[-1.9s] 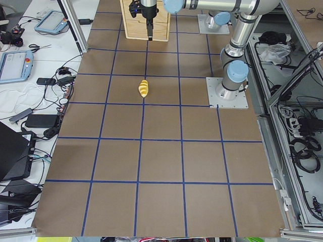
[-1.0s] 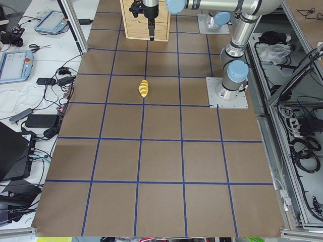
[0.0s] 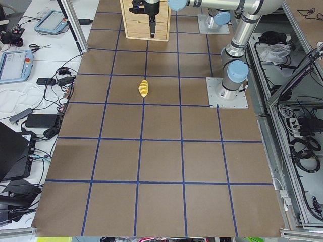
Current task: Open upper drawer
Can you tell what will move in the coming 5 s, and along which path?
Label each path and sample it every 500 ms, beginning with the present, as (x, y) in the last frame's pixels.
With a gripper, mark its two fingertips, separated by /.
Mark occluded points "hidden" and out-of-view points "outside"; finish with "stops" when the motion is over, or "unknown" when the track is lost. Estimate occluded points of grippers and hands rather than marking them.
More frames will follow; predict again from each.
black robot gripper: (152, 37)/(152, 35) (148, 35)/(148, 33) (145, 33)/(145, 31) (145, 30)/(145, 28) (144, 26)/(144, 24) (144, 24)/(144, 22) (143, 24)/(143, 22) (143, 24)/(143, 22) stops

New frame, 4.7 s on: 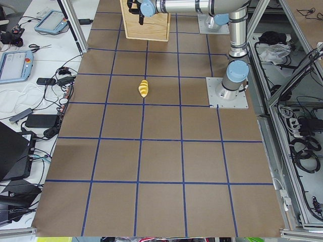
wooden drawer with black handle: (146, 10) (146, 11) (145, 11) (145, 12) (145, 13) (145, 14) (144, 16) (144, 17) (144, 19) stops
black robot gripper: (141, 25)/(141, 23) (141, 25)/(141, 24) (140, 26)/(140, 25) (140, 27)/(140, 25) (139, 28)/(139, 26) (138, 29)/(138, 27) (136, 31)/(136, 29) (135, 32)/(135, 30) (134, 34)/(134, 32) stops

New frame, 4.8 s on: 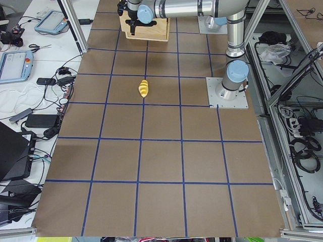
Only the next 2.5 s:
black robot gripper: (133, 35)/(133, 33) (133, 33)/(133, 31) (133, 32)/(133, 30) (135, 32)/(135, 30) (138, 39)/(138, 37) (141, 44)/(141, 42)

